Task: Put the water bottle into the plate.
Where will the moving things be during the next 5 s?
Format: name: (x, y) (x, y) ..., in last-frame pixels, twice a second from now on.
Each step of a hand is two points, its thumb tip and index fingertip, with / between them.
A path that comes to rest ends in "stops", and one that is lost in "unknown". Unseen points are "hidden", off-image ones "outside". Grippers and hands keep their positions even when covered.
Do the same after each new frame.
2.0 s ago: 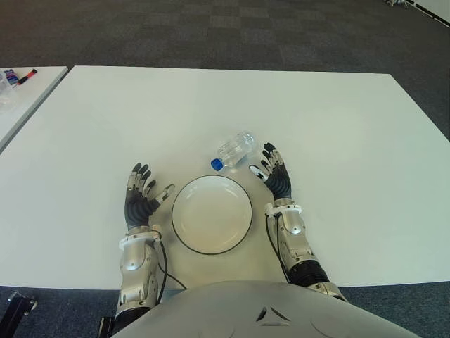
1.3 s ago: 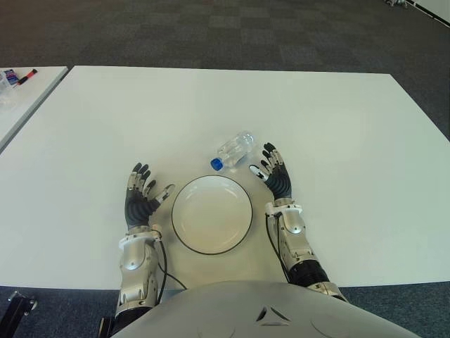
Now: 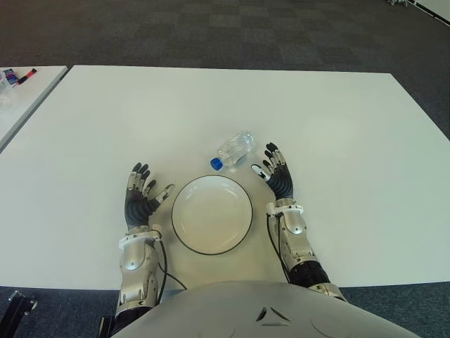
left robot hand: (173, 186)/(139, 164) (172, 185)/(139, 163) (175, 183)/(142, 161) (179, 182)/(146, 160) (180, 181)/(149, 159) (182, 180)/(151, 158) (184, 178)/(153, 157) stops
right robot hand: (252, 166)/(271, 144) (265, 149)/(288, 123) (295, 113)/(342, 65) (281, 119)/(326, 57) (271, 120)/(298, 61) (261, 120)/(270, 65) (253, 122)/(247, 70) (255, 124)/(246, 74) (253, 125)/(243, 74) (250, 127)/(235, 79) (254, 132)/(233, 87)

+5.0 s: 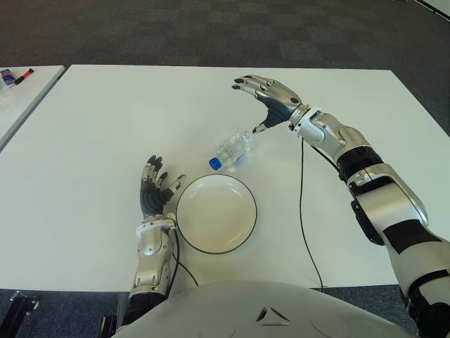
right robot hand: (254, 132)/(233, 87) (258, 137)/(236, 94) (261, 139)/(236, 99) (262, 143)/(236, 104) (262, 144)/(236, 105) (262, 144)/(236, 105) (261, 145)/(235, 106) (261, 146)/(234, 108) (259, 149)/(232, 111) (257, 152)/(229, 116) (256, 158)/(226, 125)

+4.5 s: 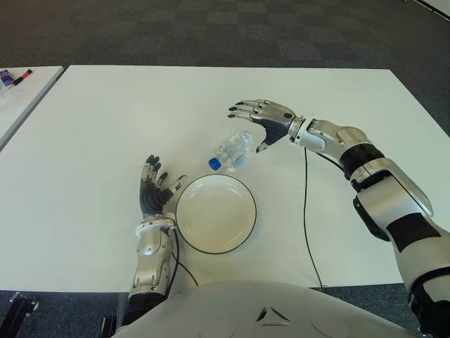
right robot hand: (257, 152)/(229, 116) (256, 158)/(226, 125) (256, 163)/(223, 133) (255, 168)/(222, 139) (255, 172)/(221, 144) (254, 175)/(221, 147) (253, 176)/(220, 149) (252, 177)/(220, 149) (251, 177)/(219, 149) (249, 177)/(217, 149) (247, 177)/(215, 148)

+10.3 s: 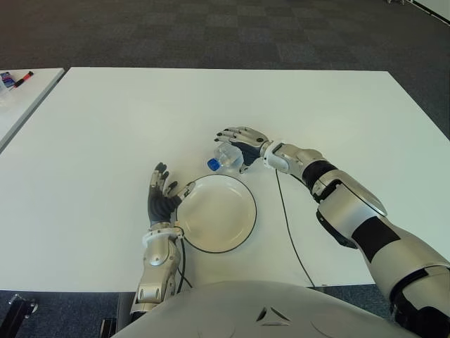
right robot hand: (240, 172)/(214, 140) (240, 172)/(215, 140) (240, 172)/(215, 141) (240, 173)/(216, 141) (240, 173)/(216, 142) (240, 173)/(215, 143) (240, 172)/(219, 144) (240, 173)/(222, 144) (240, 173)/(223, 144) (240, 174)/(226, 147) (238, 174)/(228, 145)

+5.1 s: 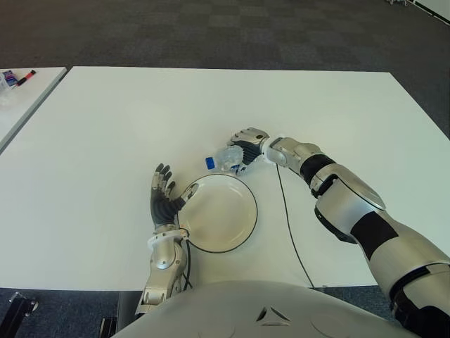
clear water bottle with blue cap: (229, 158) (226, 154) (226, 154) (226, 154) (226, 154) (226, 153) (226, 153) (227, 153) (228, 149) (228, 144) (229, 139)
right robot hand: (237, 174)/(228, 144) (233, 168)/(227, 141) (233, 169)/(227, 141) (233, 170)/(227, 141) (232, 170)/(227, 141) (232, 170)/(228, 140) (231, 170)/(228, 140) (232, 170)/(229, 140) (234, 166)/(229, 136) (235, 162)/(230, 130) (236, 157)/(230, 124)

